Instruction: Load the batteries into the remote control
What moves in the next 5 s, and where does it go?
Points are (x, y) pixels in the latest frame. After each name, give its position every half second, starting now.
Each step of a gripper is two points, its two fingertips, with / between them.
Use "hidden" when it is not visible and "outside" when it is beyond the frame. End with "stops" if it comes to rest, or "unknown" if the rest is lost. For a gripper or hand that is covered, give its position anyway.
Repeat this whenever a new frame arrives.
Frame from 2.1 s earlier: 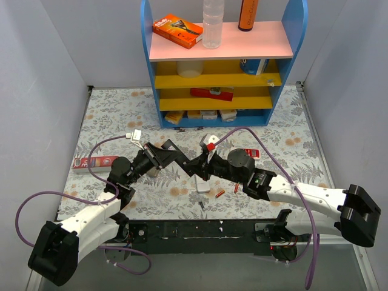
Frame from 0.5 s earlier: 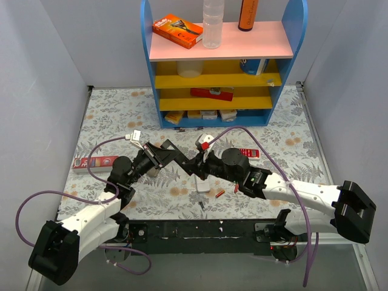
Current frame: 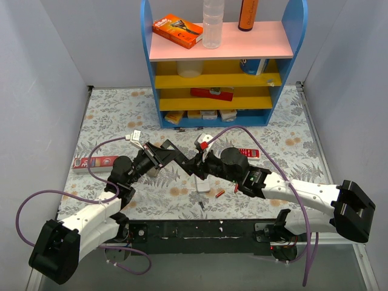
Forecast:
black remote control: (179, 158) (178, 159) (178, 159) (178, 159) (178, 159) (181, 161) (183, 162) (183, 162) (184, 162) stops
robot's left gripper: (180, 152)/(180, 151) (180, 153)/(180, 153) (180, 153)/(180, 152) (179, 153)/(180, 152) (179, 152)/(180, 151) (183, 156)/(183, 155) (184, 157)/(184, 156) (184, 156)/(184, 155) (184, 156)/(185, 155) (186, 157)/(186, 157) (188, 157)/(188, 157)
robot's right gripper: (184, 163)/(185, 163) (184, 164)/(185, 163) (183, 164)/(185, 162) (182, 166)/(185, 162) (179, 171)/(186, 160) (184, 165)/(194, 150) (187, 159)/(194, 147) (191, 164)/(194, 160) (191, 164)/(194, 160) (191, 166)/(196, 152) (191, 178)/(190, 165)

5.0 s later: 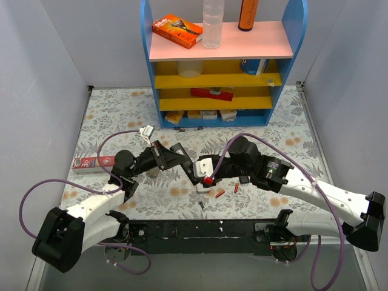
black remote control: (186, 164) (187, 164) (187, 164) (186, 164) (185, 163) (185, 161) (177, 156) (166, 152) (161, 150) (163, 150) (166, 153)
dark battery: (192, 174) (192, 175) (192, 175) (192, 175) (191, 174) (190, 173) (184, 167) (174, 162) (170, 160) (172, 160) (174, 163)
robot's left gripper: (188, 157)/(188, 157) (189, 158)/(189, 158) (189, 159)/(189, 159) (189, 157)/(189, 157) (188, 158)/(189, 158) (188, 157)/(188, 157) (178, 146)/(179, 146) (164, 144)/(166, 143) (161, 144)/(163, 144) (163, 144)/(165, 144) (165, 147)/(166, 147)
robot's right gripper: (191, 177)/(190, 166) (190, 177)/(188, 170) (188, 175)/(187, 172) (187, 174)/(187, 172) (187, 173)/(187, 172) (185, 176)/(185, 174) (188, 181)/(187, 167) (206, 195)/(211, 186) (203, 209)/(209, 204) (202, 211)/(207, 206) (202, 208)/(203, 207)

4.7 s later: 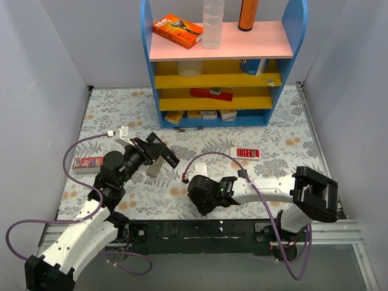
black remote control: (163, 150) (168, 155) (174, 166) stops
dark battery: (172, 160) (176, 165) (182, 176) (184, 178) hidden hidden hidden hidden hidden hidden hidden
robot's left gripper: (163, 144)/(165, 143) (168, 147)/(170, 147) (175, 159)/(176, 159) stops
robot's right gripper: (200, 211)/(204, 207) (204, 207)/(204, 207) (203, 194)/(204, 194) (192, 175)/(192, 174) (192, 176)/(193, 176) (190, 178)/(191, 177) (190, 178)/(191, 177) (190, 177)/(191, 177) (190, 177)/(191, 176) (188, 178)/(191, 175) (185, 176)/(191, 170)

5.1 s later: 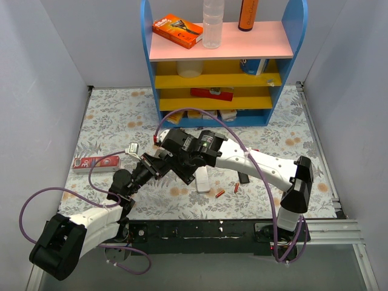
robot's right gripper: (182, 175)/(188, 167) (192, 178)/(193, 167) (193, 184)/(192, 176) (191, 185)/(190, 179) (192, 187)/(190, 182) (191, 186)/(190, 180) (190, 182)/(190, 180) (190, 180)/(190, 179) (187, 174)/(187, 174) (207, 166)/(215, 159) (239, 178)/(252, 174)

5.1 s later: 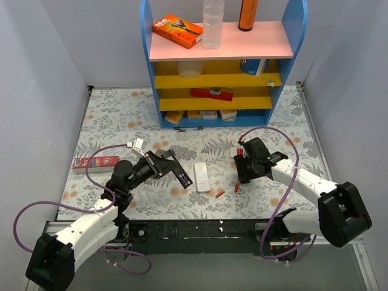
robot's right gripper: (239, 178)/(251, 175) (240, 178)/(249, 176) (237, 174)/(245, 172) (202, 165)/(209, 160) (186, 176)/(192, 170) stops

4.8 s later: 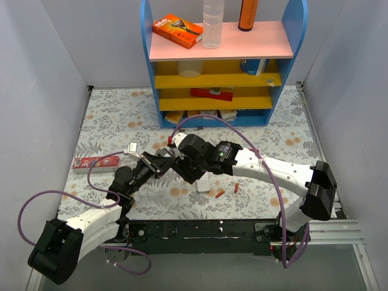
robot's right gripper: (185, 178)/(191, 171) (185, 178)/(192, 171) (185, 177)/(191, 171) (183, 177)/(190, 170) (183, 178)/(190, 171) (182, 179)/(190, 170) (179, 179)/(190, 165) (183, 177)/(188, 157) (193, 187)/(189, 169) (191, 190)/(186, 172) (192, 193)/(186, 175)

